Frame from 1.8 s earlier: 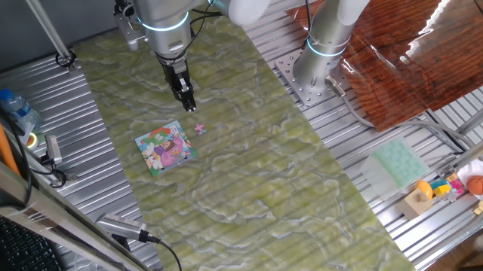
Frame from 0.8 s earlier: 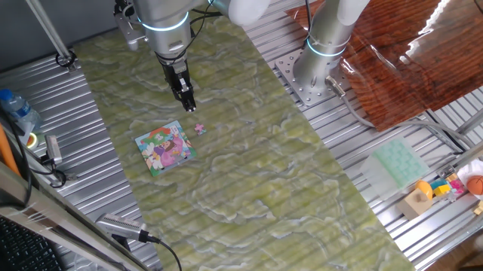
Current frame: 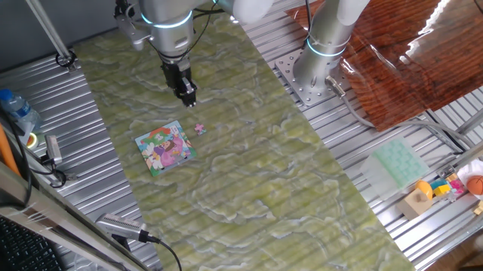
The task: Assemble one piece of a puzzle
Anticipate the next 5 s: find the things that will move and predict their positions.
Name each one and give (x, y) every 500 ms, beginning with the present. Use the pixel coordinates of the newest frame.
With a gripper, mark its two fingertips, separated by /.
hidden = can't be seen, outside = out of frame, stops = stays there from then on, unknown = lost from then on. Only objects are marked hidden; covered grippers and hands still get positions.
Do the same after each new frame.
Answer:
gripper: (188, 107)/(175, 92) (183, 99)/(181, 98) (182, 98)/(182, 98) (182, 98)/(182, 98) (183, 98)/(183, 98) (183, 98)/(183, 98) (185, 99)/(185, 99) (189, 104)/(189, 104) (191, 104)/(191, 104) (192, 106)/(192, 106) (194, 108)/(193, 107)

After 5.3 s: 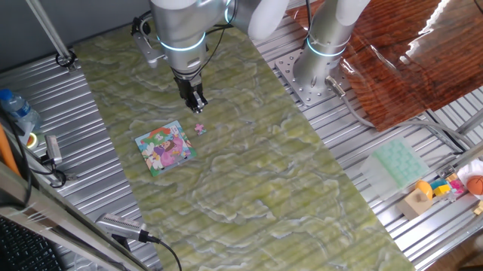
gripper: (194, 110)/(192, 108) (194, 109)/(193, 108) (194, 109)/(193, 108) (194, 109)/(193, 108) (196, 113)/(194, 109) (197, 117)/(197, 117) (197, 118)/(197, 118) (198, 121)/(195, 116) (198, 123)/(195, 119) stops

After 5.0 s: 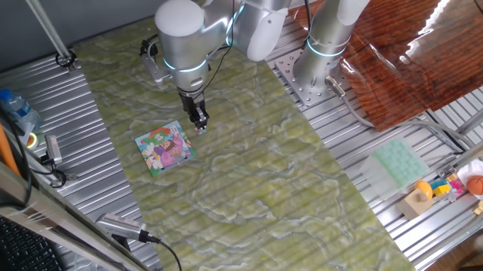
gripper: (198, 126)/(194, 119) (198, 126)/(194, 119) (198, 126)/(194, 119) (200, 128)/(194, 120) (198, 129)/(195, 124) (202, 130)/(198, 123) (203, 131)/(197, 123) stops

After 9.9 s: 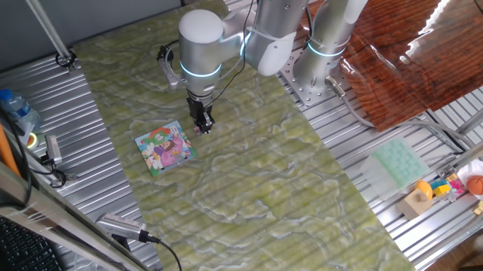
small pink jigsaw piece: (199, 129) (199, 129) (198, 126) (193, 129) (189, 132) (185, 135) (183, 139) (181, 142) (179, 146) (177, 152) (177, 153)
gripper: (202, 132)/(197, 124) (202, 131)/(197, 123) (202, 128)/(197, 120) (196, 131)/(191, 123) (192, 133)/(187, 125) (188, 136)/(183, 128) (185, 140)/(181, 131) (184, 143)/(180, 134) (180, 147)/(176, 138) (177, 153)/(173, 144) (178, 154)/(174, 145)

